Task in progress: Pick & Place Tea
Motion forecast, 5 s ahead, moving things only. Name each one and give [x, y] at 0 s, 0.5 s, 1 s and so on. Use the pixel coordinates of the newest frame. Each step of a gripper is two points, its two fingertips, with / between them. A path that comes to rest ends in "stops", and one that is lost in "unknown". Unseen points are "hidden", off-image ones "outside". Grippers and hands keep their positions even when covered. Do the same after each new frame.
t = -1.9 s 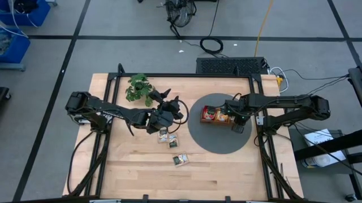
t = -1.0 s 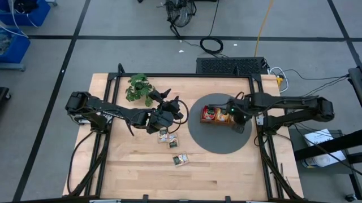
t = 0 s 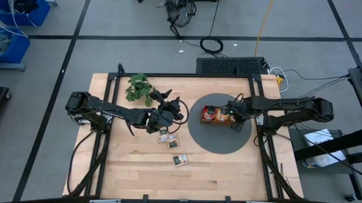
pale tea packet: [163, 135] [163, 135] [163, 135] hidden [163, 135] [161, 137] [161, 136] [169, 129] [176, 122] [180, 112] [183, 112]
robot's left gripper: [173, 89]/[180, 96] [183, 105]/[186, 114] [164, 113]/[167, 122] [163, 136]/[169, 142] [160, 137]/[168, 139] [154, 137]/[162, 140] [155, 139]/[159, 140] [160, 138]/[160, 138] [175, 124]/[175, 124] [181, 113]/[181, 113] [184, 113]/[184, 113]
robot's right gripper: [237, 119]/[237, 119] [220, 106]/[220, 106] [215, 106]/[215, 106] [215, 105]/[215, 105] [215, 106]/[215, 106] [215, 106]/[215, 106] [215, 106]/[215, 106] [215, 106]/[215, 106] [209, 115]/[209, 115] [201, 116]/[202, 111] [189, 117]/[189, 110]

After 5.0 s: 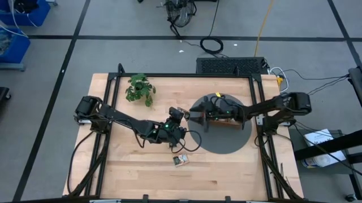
pale tea packet: [183, 112] [183, 112] [184, 112] [187, 112] [191, 112] hidden hidden hidden hidden hidden hidden
robot's left gripper: [184, 113]/[184, 113] [185, 113]/[185, 113] [185, 113]/[185, 113] [182, 105]/[187, 114] [177, 116]/[180, 130] [173, 111]/[177, 124] [175, 113]/[178, 127] stops
robot's right gripper: [189, 117]/[189, 110] [187, 117]/[187, 112] [187, 112]/[187, 112] [188, 110]/[188, 110] [205, 111]/[205, 111] [237, 113]/[237, 113] [238, 116]/[238, 116] [238, 120]/[238, 120] [235, 118]/[235, 118] [235, 113]/[237, 109] [237, 124]/[237, 124]

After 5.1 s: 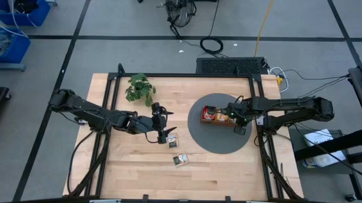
robot's left gripper: [175, 113]/[178, 127] [175, 113]/[178, 126] [175, 113]/[178, 126] [171, 127]/[170, 138] [171, 135]/[169, 144] [172, 136]/[170, 146] [175, 139]/[174, 143] [175, 137]/[172, 141] [176, 135]/[172, 147] [175, 137]/[185, 144] [169, 142]/[179, 145]
robot's right gripper: [239, 123]/[239, 123] [237, 119]/[237, 119] [226, 117]/[226, 117] [213, 121]/[213, 121] [212, 119]/[212, 117] stops

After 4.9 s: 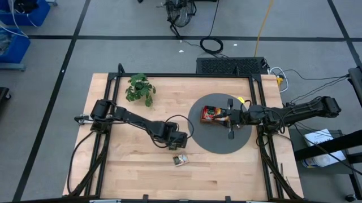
pale tea packet: hidden hidden hidden [177, 158] [175, 160] hidden hidden hidden hidden hidden [183, 137]
robot's left gripper: [169, 141]/[179, 143] [167, 145]/[176, 148] [172, 148]/[174, 149] [172, 156]/[180, 160] [166, 156]/[178, 161] [169, 153]/[179, 160] [162, 148]/[173, 155] [156, 146]/[166, 153] [161, 151]/[163, 153] [167, 146]/[167, 146] [181, 136]/[181, 136]

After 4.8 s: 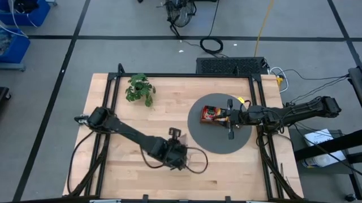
pale tea packet: [182, 140] [185, 133] [188, 130] [191, 133] [194, 134] [195, 130] [209, 119] [220, 115] [228, 116] [236, 117] [235, 117]
robot's left gripper: [180, 144]/[180, 144] [180, 121]/[179, 121] [184, 125]/[184, 125] [187, 129]/[187, 129] [189, 130]/[189, 130] [192, 124]/[191, 127] [172, 116]/[176, 123] [158, 111]/[164, 118] stops
robot's right gripper: [212, 120]/[212, 118] [207, 129]/[207, 127] [196, 128]/[195, 123] [190, 131]/[188, 126] [189, 131]/[189, 131] [189, 126]/[189, 126] [204, 115]/[204, 115] [222, 107]/[222, 107] [231, 108]/[231, 108] [237, 111]/[237, 111] [237, 112]/[237, 112]

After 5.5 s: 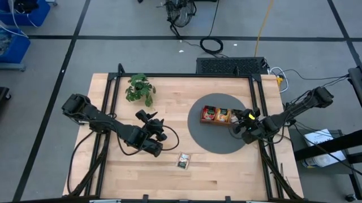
robot's left gripper: [159, 112]/[164, 118] [159, 112]/[165, 119] [159, 112]/[165, 119] [159, 113]/[165, 120] [160, 114]/[165, 121] [178, 132]/[180, 141] [182, 151]/[185, 157] [179, 153]/[185, 159] [180, 156]/[187, 161] [174, 157]/[178, 162] [175, 158]/[175, 158]
robot's right gripper: [235, 113]/[235, 113] [231, 115]/[235, 111] [228, 120]/[228, 119] [234, 120]/[234, 120] [234, 116]/[234, 116] [219, 120]/[220, 119] stops

